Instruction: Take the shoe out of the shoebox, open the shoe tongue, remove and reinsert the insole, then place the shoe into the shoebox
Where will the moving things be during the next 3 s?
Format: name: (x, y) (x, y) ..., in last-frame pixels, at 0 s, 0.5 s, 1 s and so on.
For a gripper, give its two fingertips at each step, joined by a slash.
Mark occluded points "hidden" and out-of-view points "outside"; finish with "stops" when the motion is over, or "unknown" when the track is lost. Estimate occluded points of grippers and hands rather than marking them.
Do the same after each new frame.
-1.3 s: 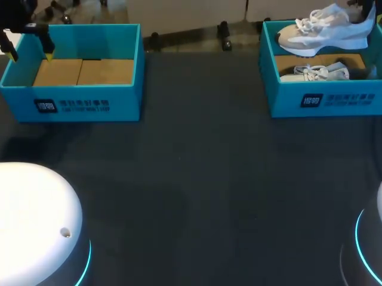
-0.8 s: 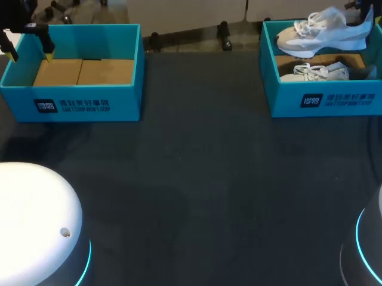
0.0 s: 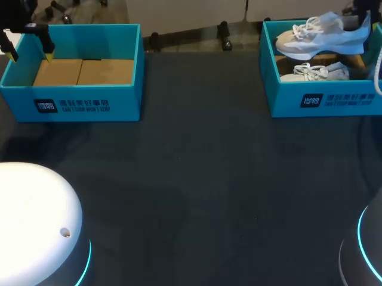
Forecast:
white sneaker: (324, 38) (325, 41) (321, 48) (319, 52) stops
robot's right gripper: (368, 31)/(372, 30) (369, 37)/(373, 36) (366, 46)/(369, 45) (360, 55)/(364, 54) (359, 60)/(363, 59) (351, 55)/(371, 52) (344, 38)/(372, 34)

